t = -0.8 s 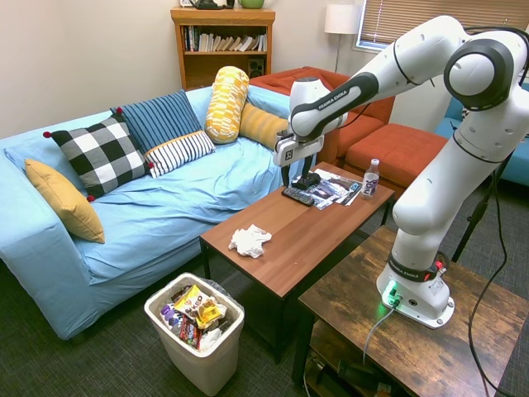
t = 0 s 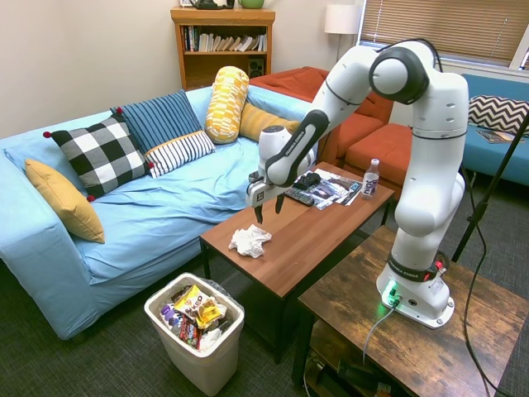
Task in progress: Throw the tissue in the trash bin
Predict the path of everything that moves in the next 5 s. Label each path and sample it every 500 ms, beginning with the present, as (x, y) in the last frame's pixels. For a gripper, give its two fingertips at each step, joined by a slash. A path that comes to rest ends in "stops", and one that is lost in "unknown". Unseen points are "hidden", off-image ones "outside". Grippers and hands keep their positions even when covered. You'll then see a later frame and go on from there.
crumpled white tissue: (250, 241) (250, 242) (250, 241) (251, 239) (252, 236) (247, 230) (236, 239) (217, 270) (206, 290) (204, 297) (204, 301)
robot gripper: (260, 222)/(278, 213) (250, 240)/(266, 229) (245, 248)/(259, 238) (247, 245)/(257, 237) (250, 242)/(255, 236) (248, 233)/(251, 229) (237, 240)/(241, 237) (217, 272)/(220, 269) (206, 291)/(210, 287) (202, 295)/(210, 287) (198, 296)/(212, 282)

